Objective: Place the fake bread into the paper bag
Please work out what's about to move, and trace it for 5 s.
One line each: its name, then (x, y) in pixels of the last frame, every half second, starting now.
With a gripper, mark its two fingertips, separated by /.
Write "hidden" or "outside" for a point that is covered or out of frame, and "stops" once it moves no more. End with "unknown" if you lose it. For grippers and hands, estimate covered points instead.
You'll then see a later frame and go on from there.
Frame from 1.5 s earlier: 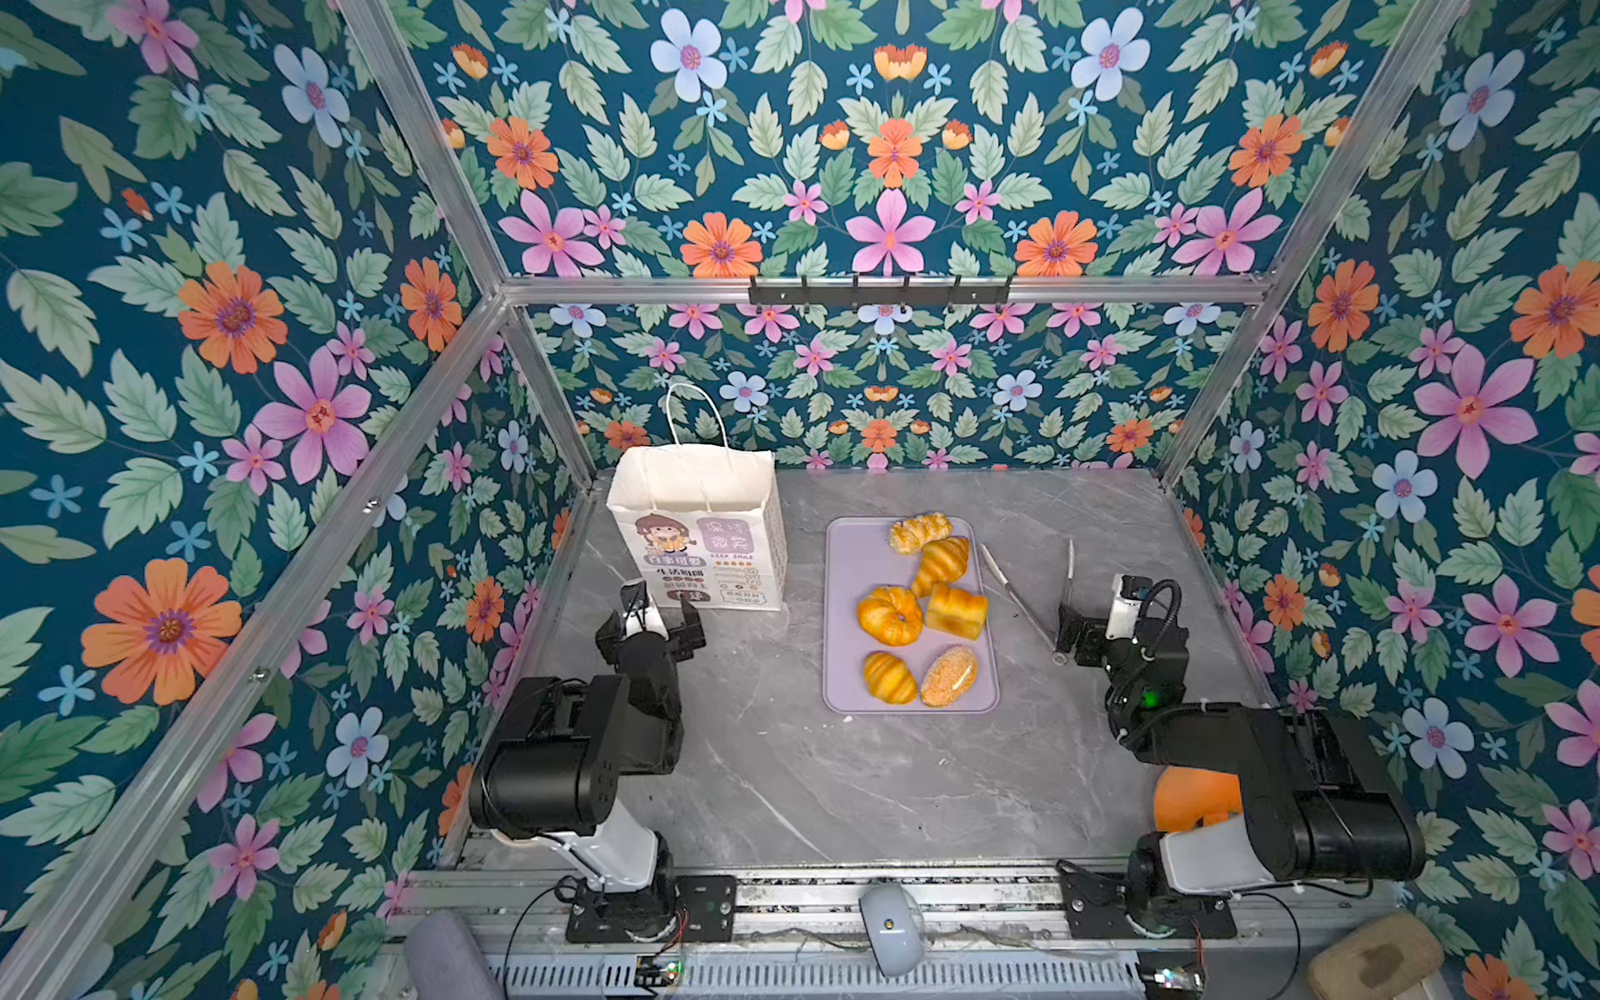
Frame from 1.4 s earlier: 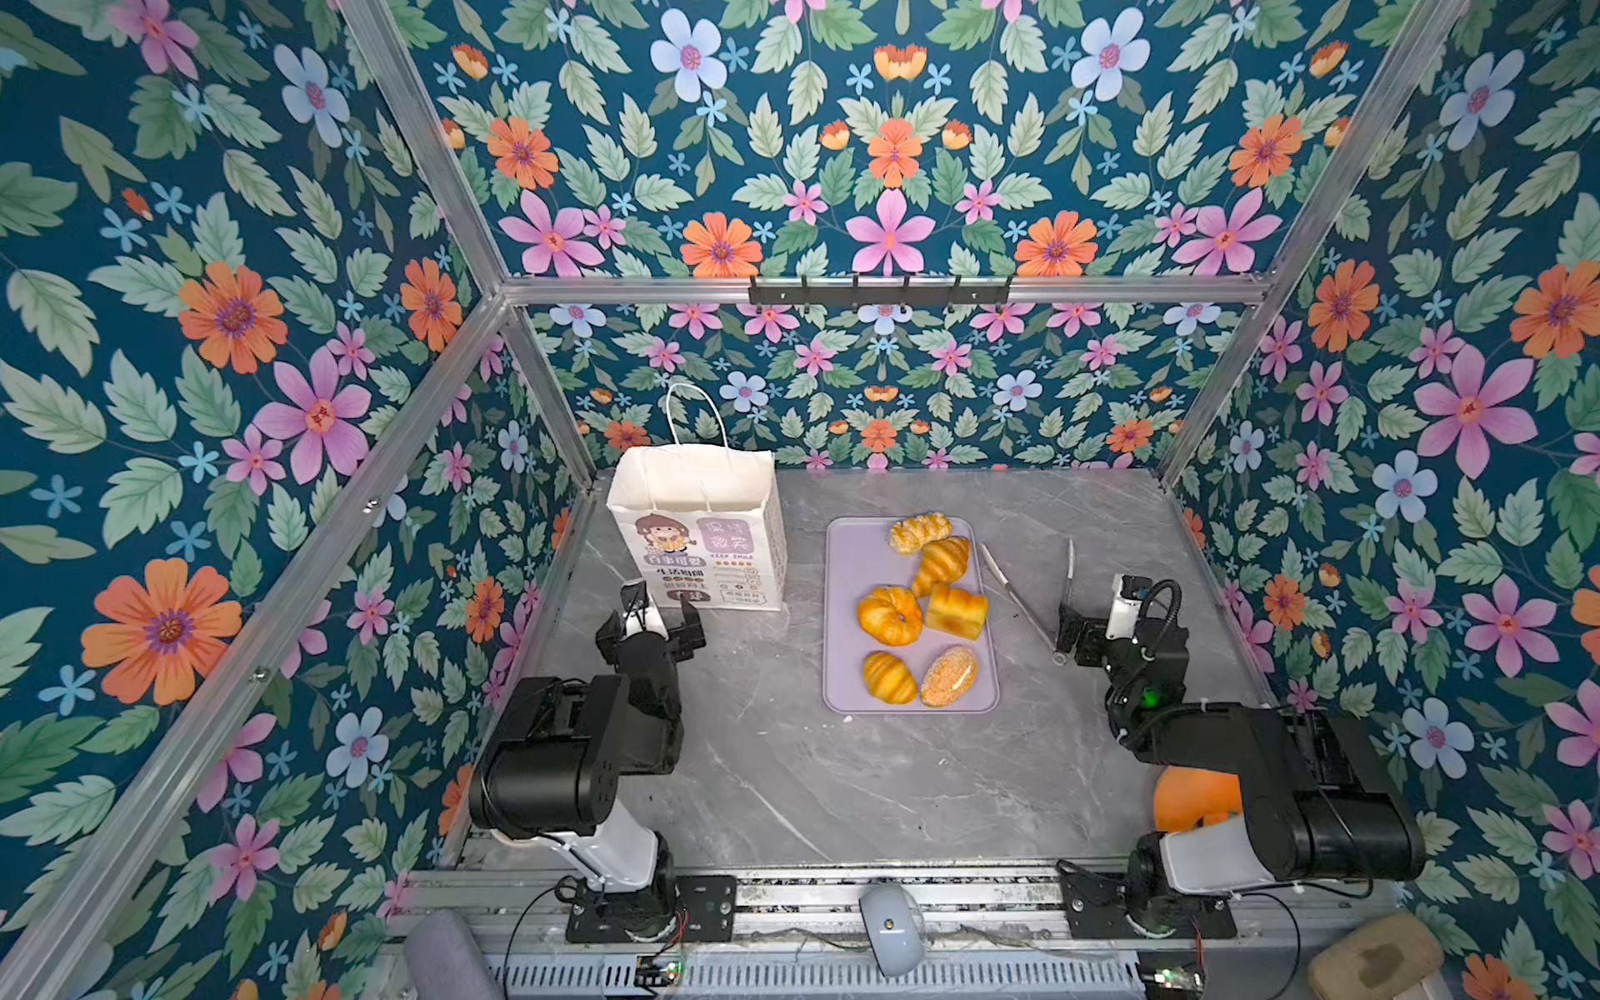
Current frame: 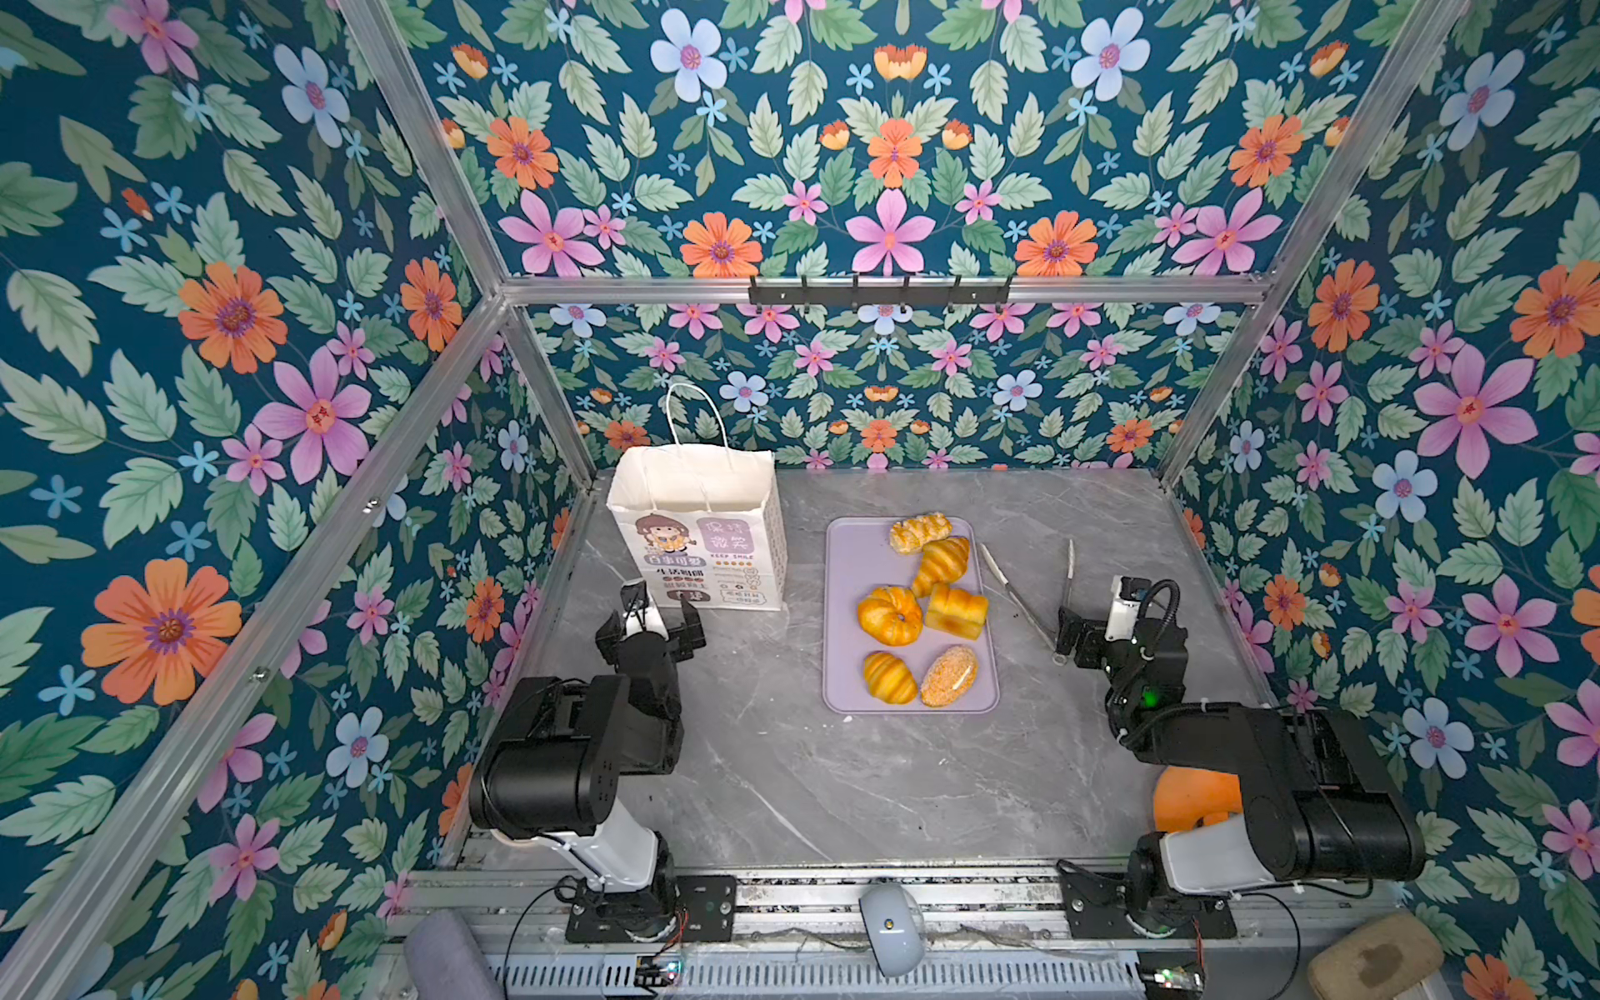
robot's left gripper: (614, 608)/(675, 594) (584, 589)/(649, 564) (596, 563)/(658, 536) (704, 549)/(763, 552) (727, 544)/(784, 555) (678, 510)/(747, 507) (686, 529)/(751, 524) stops
robot's right gripper: (1062, 610)/(1120, 616) (1091, 582)/(1152, 593) (1113, 575)/(1164, 606) (1064, 626)/(1115, 654) (1045, 618)/(1099, 637) (1033, 613)/(1087, 625) (1026, 618)/(1081, 626) (1022, 621)/(1075, 625) stops

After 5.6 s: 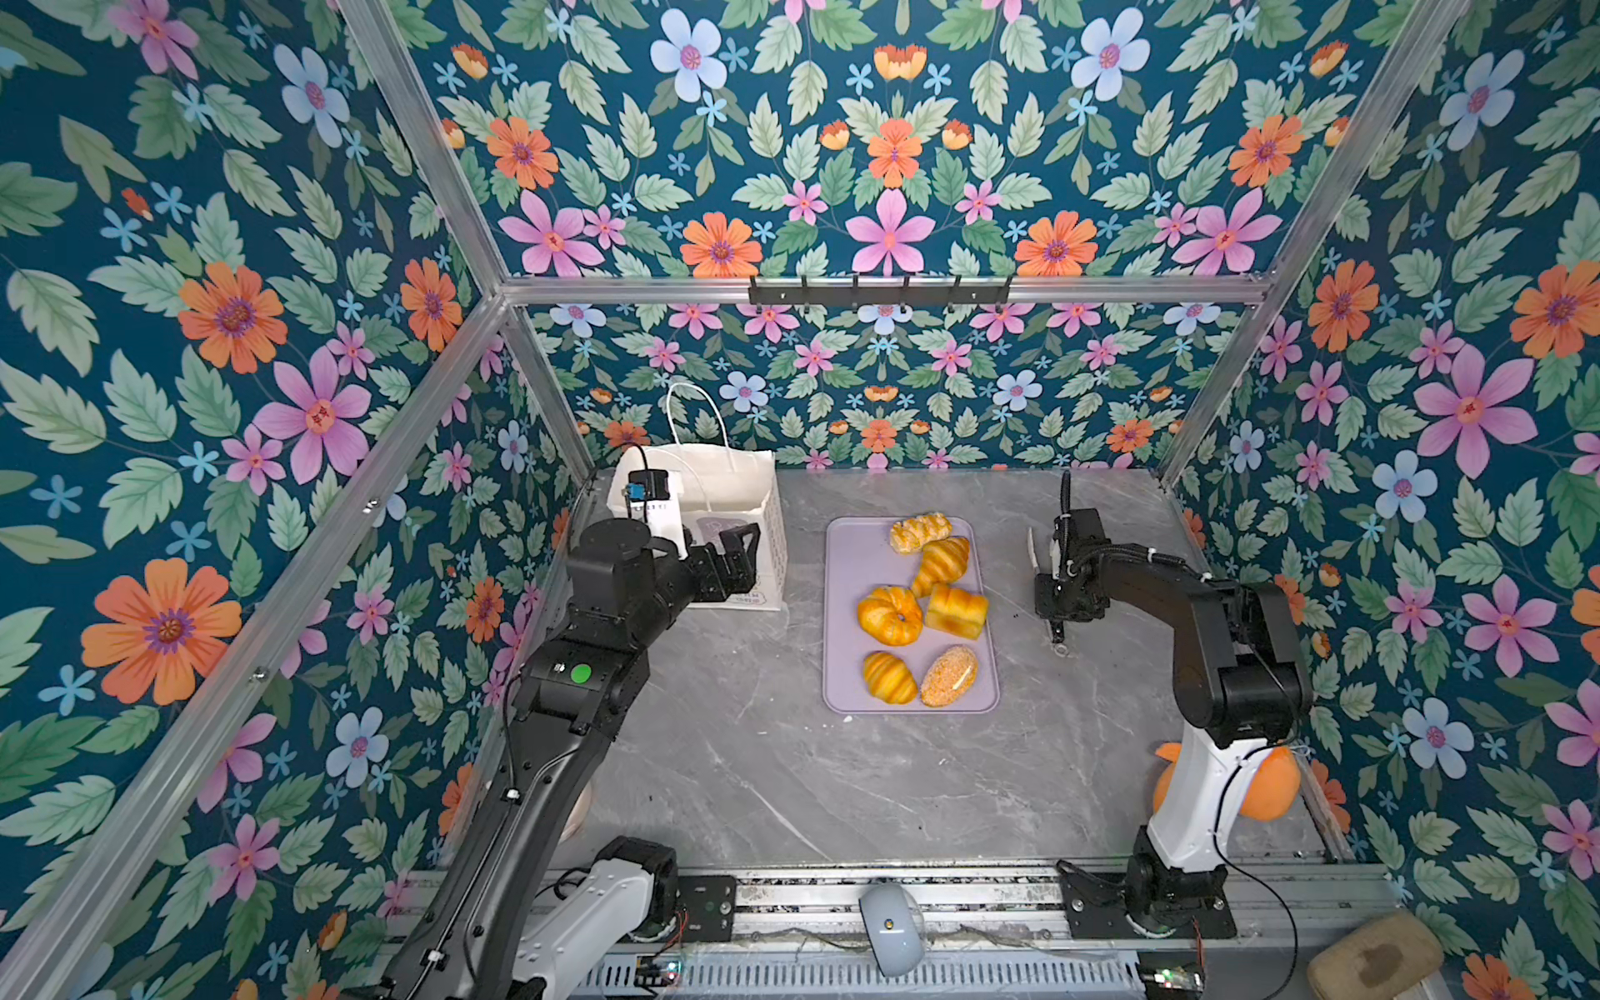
metal tongs with white tips: (1050, 585) (1036, 584) (1023, 582) (989, 572) (945, 602) (929, 612) (922, 615) (920, 616) (921, 619) (926, 626) (930, 632)
robot's left gripper: (696, 530)/(758, 527) (695, 530)/(757, 528) (716, 526)/(776, 533) (756, 516)/(813, 538) (866, 545)/(898, 609) (905, 561)/(919, 615) (916, 579)/(920, 610) (908, 594)/(909, 610) (906, 602)/(907, 614) stops
robot's right gripper: (1041, 612)/(1060, 613) (1035, 617)/(1047, 619) (1021, 589)/(1032, 591) (1005, 583)/(1014, 585) (945, 597)/(953, 598) (925, 606)/(933, 607) (917, 608)/(924, 609) (922, 611)/(930, 611) (917, 613)/(931, 613) (917, 632)/(934, 631) (916, 644)/(933, 643)

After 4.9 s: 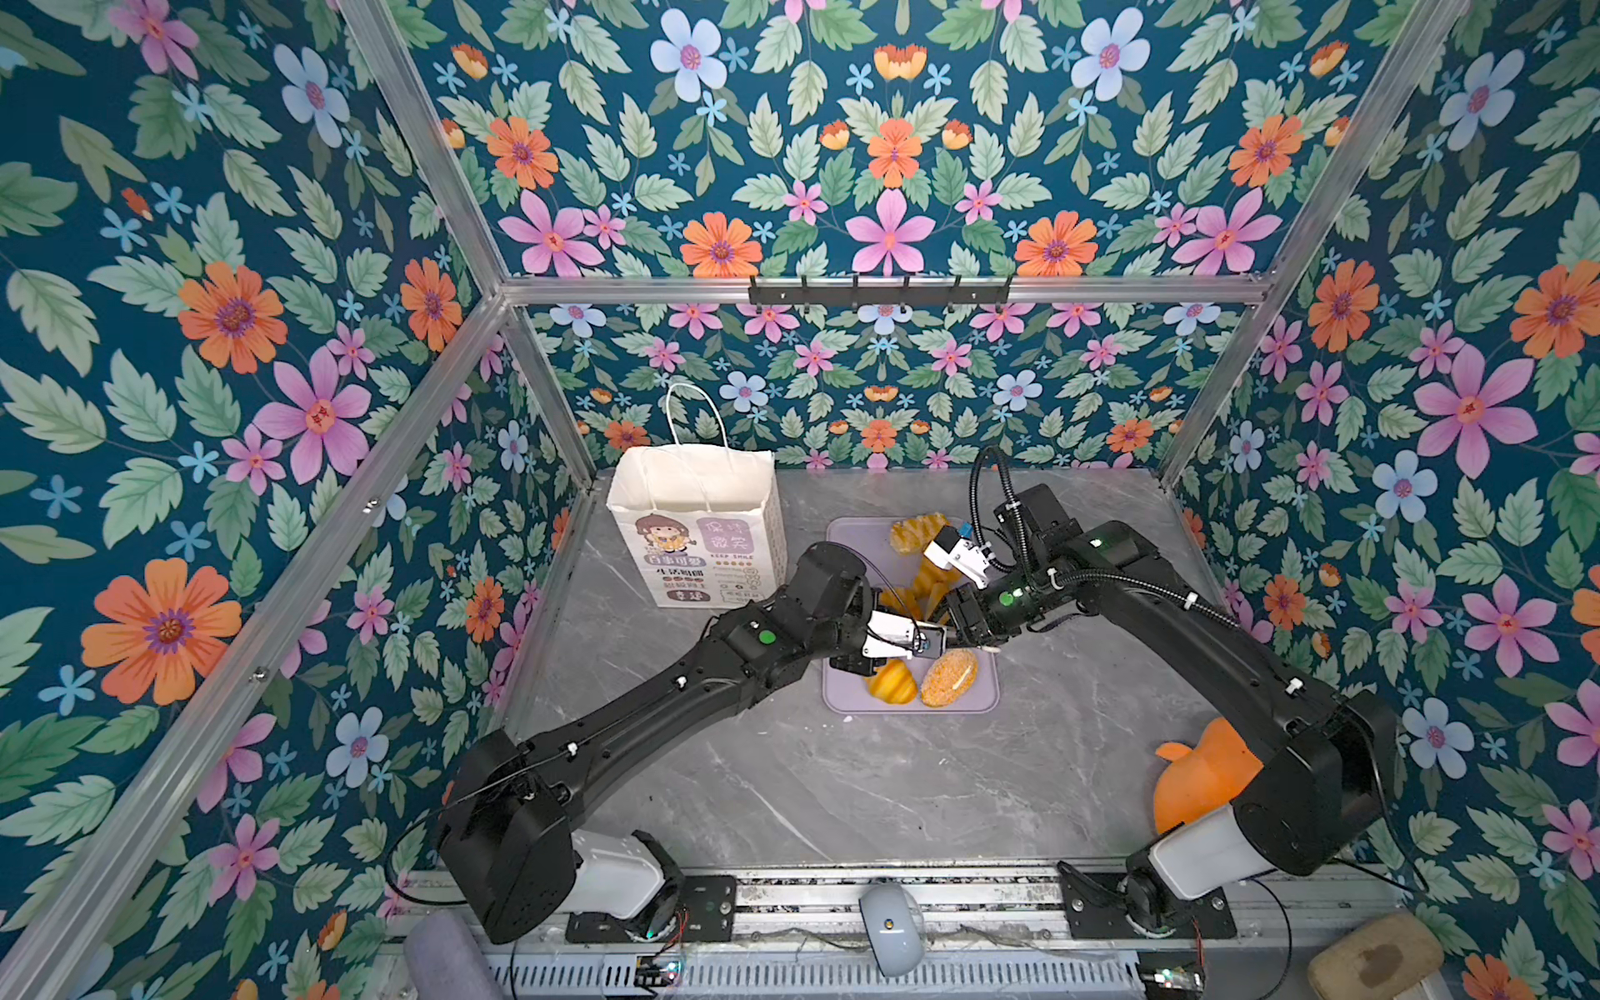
metal tongs with white tips: (930, 632) (930, 632) (930, 632) (932, 631) (935, 629) (939, 623) (946, 619) (950, 618) (950, 620) stops
robot's left gripper: (906, 614)/(906, 626) (910, 619)/(909, 630) (908, 618)/(908, 629) (907, 596)/(907, 640) (866, 579)/(887, 628) (763, 536)/(831, 583) (642, 471)/(723, 472) (535, 471)/(600, 450) (559, 468)/(597, 453) (601, 479)/(631, 474) (624, 481)/(624, 481)
robot's right gripper: (916, 643)/(934, 642) (915, 645)/(933, 645) (918, 646)/(929, 646) (922, 648)/(929, 648) (939, 646)/(951, 643) (956, 649)/(974, 645) (963, 643)/(982, 638) (967, 645)/(987, 639) (968, 647)/(987, 642) (969, 652)/(988, 647) (982, 648)/(1003, 641)

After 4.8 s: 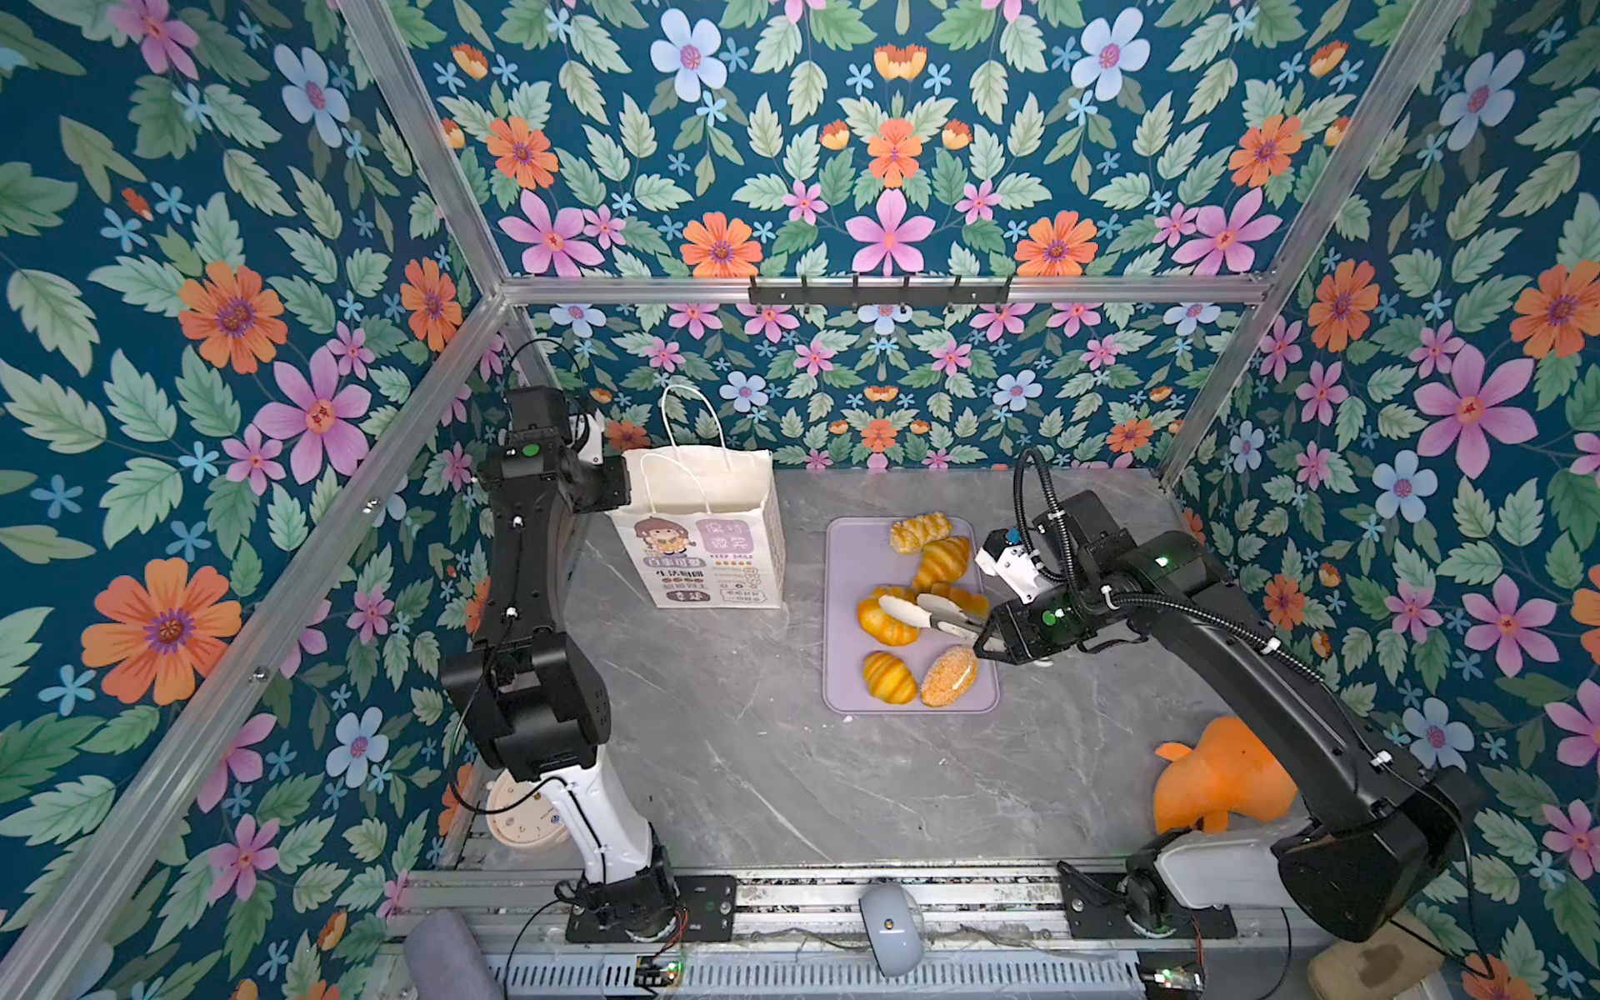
white paper bag: (700, 527) (707, 540) (724, 558) (742, 576) stops
metal tongs with white tips: (957, 625) (968, 623) (969, 623) (970, 623) (980, 624) (962, 652) (938, 675) (930, 680) (928, 680) (926, 680) (923, 662)
robot's left gripper: (618, 481)/(622, 481) (636, 506)/(636, 506) (658, 534)/(658, 534) (671, 544)/(671, 544) (658, 539)/(674, 538) (620, 519)/(666, 514) (604, 534)/(657, 526) (611, 551)/(662, 543) stops
robot's right gripper: (976, 651)/(996, 645) (987, 646)/(1007, 639) (985, 647)/(1006, 640) (985, 645)/(1007, 638) (1005, 652)/(1026, 641) (980, 676)/(1000, 664) (956, 695)/(979, 678) (944, 693)/(967, 675) (941, 693)/(964, 675) (934, 703)/(956, 687) (934, 685)/(951, 672)

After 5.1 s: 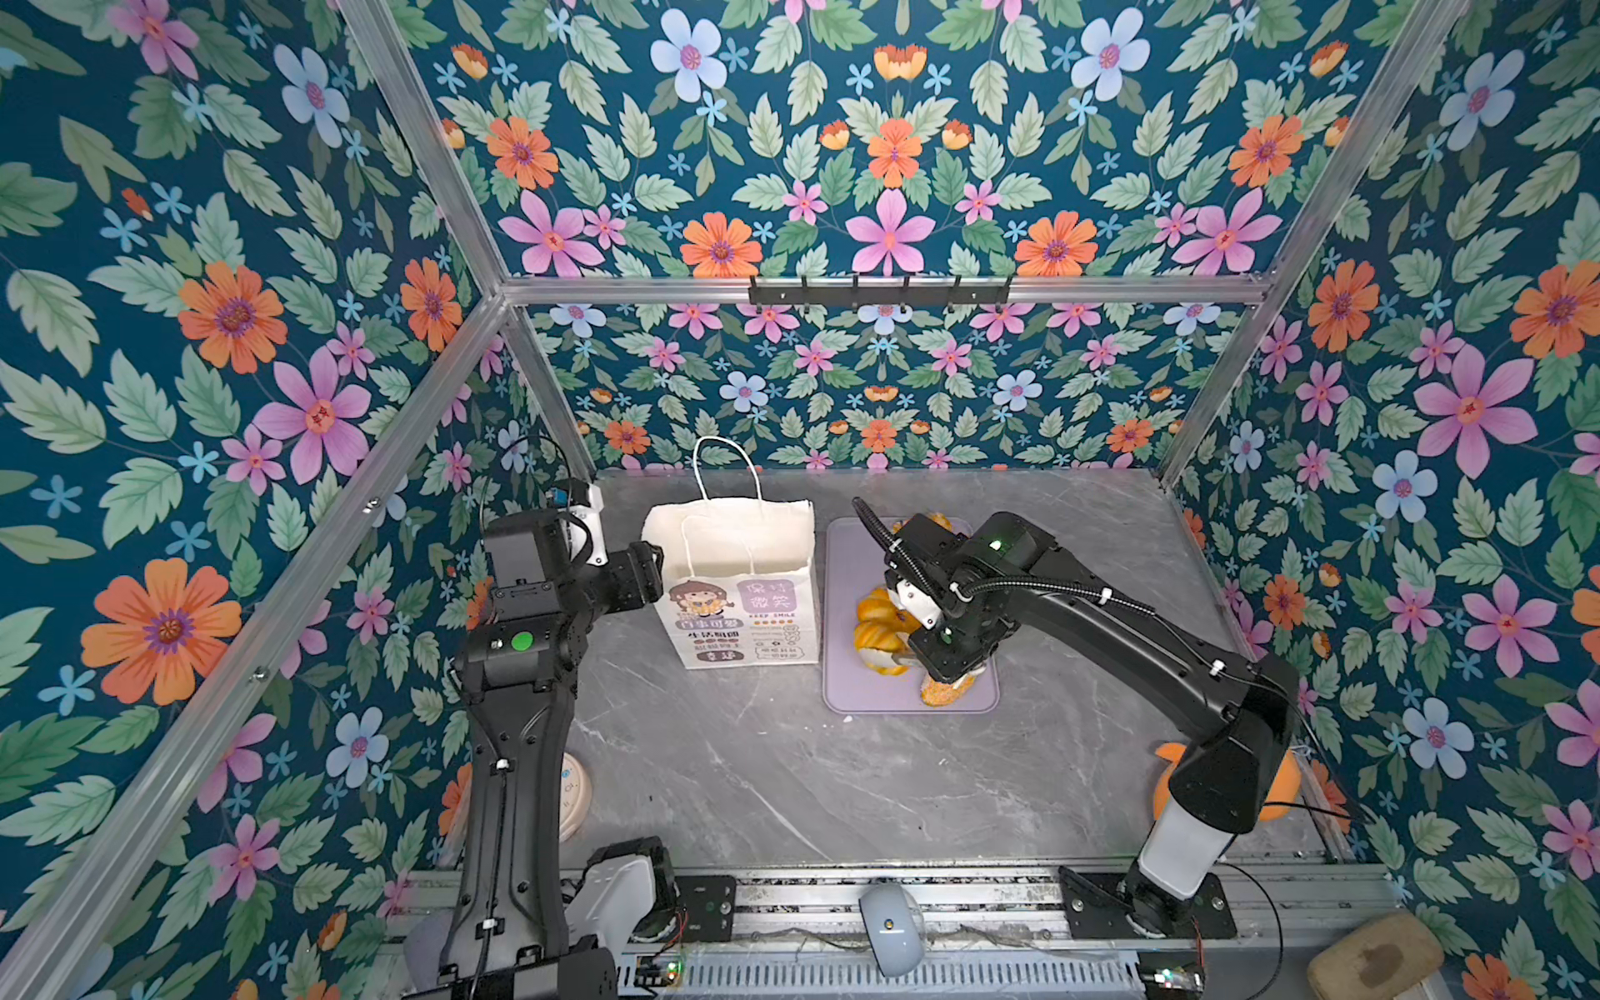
metal tongs with white tips: (923, 655) (930, 567) (902, 500) (860, 522) (835, 534) (831, 535) (828, 537) (828, 537) (843, 525) (899, 547) (942, 586)
small striped croissant: (883, 645) (870, 545) (828, 472) (778, 504) (752, 523) (750, 529) (750, 536) hidden hidden hidden hidden
robot's right gripper: (936, 676)/(952, 663) (946, 593)/(961, 579) (919, 520)/(932, 506) (869, 539)/(879, 524) (867, 560)/(874, 544) (857, 554)/(863, 538) (857, 561)/(866, 540) (854, 564)/(864, 538) (866, 547)/(878, 521) (924, 569)/(942, 547) (974, 628)/(995, 616)

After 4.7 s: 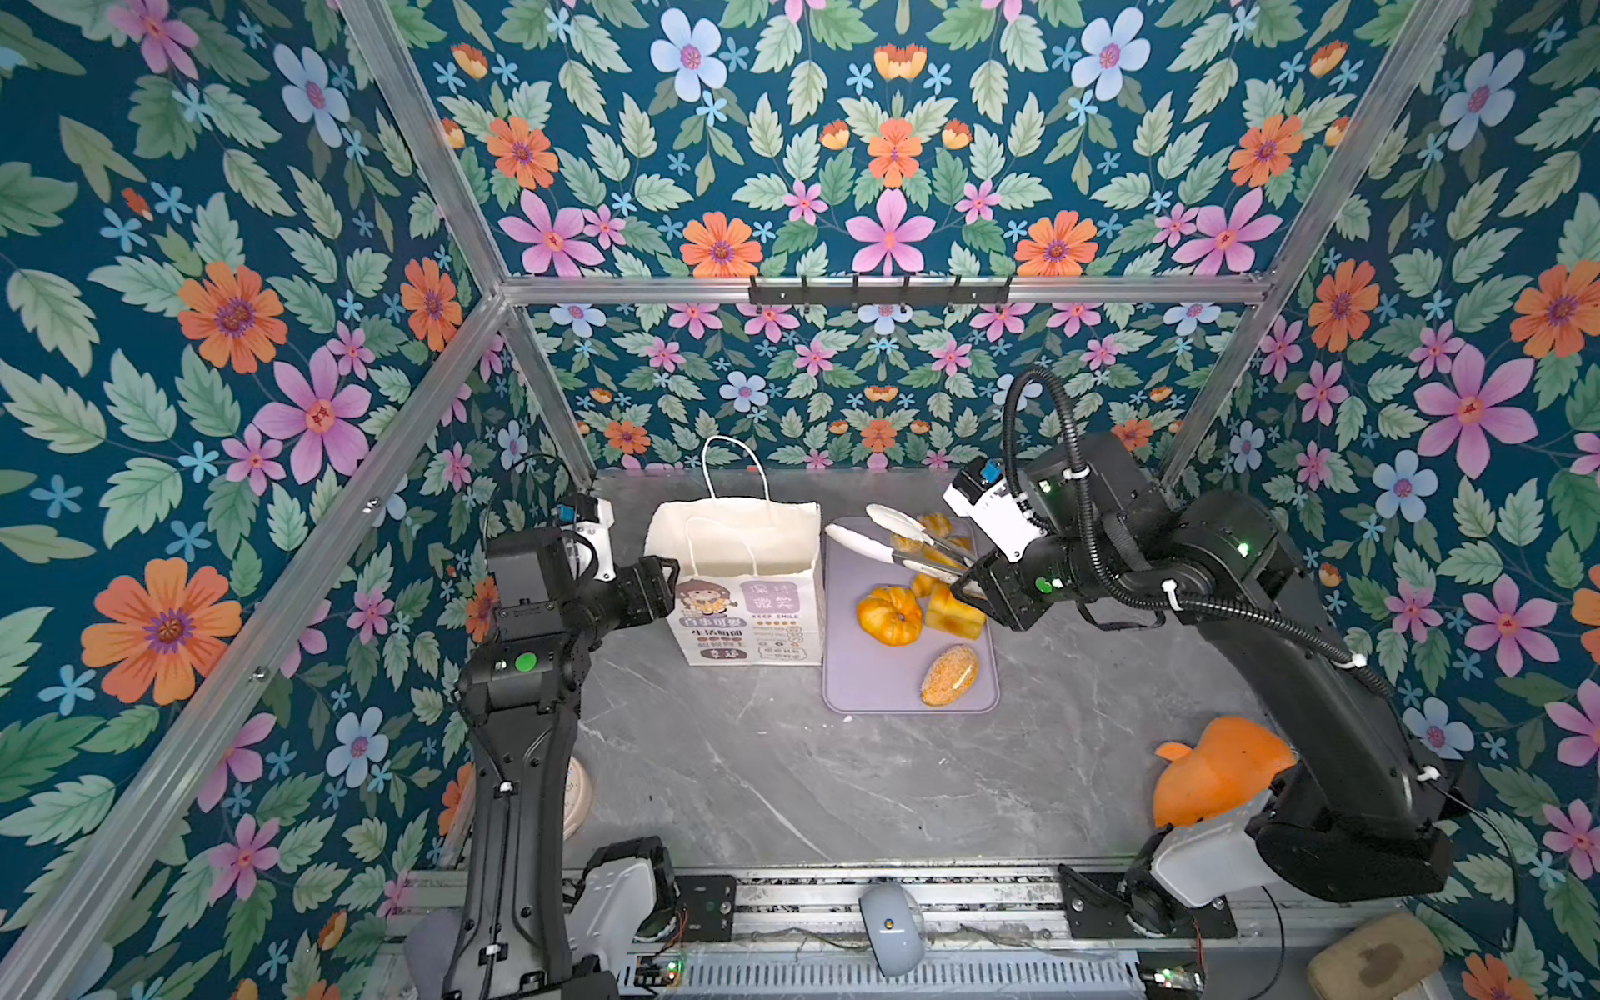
metal tongs with white tips: (925, 557) (958, 610) (991, 663) (999, 689) (993, 691) (987, 692) (979, 692) (972, 689) (970, 684) (961, 671) (951, 629)
oval bread roll: (950, 675) (950, 675) (950, 675) (950, 675) (950, 675) (950, 675) (950, 675) (950, 674) (945, 671) (931, 655) (908, 599)
robot's right gripper: (954, 590)/(974, 573) (981, 651)/(1004, 643) (992, 689)/(1019, 689) (994, 720)/(1023, 722) (985, 723)/(1013, 727) (976, 723)/(1006, 727) (970, 724)/(1000, 728) (964, 718)/(993, 722) (967, 714)/(994, 717) (956, 704)/(978, 706) (959, 664)/(978, 661)

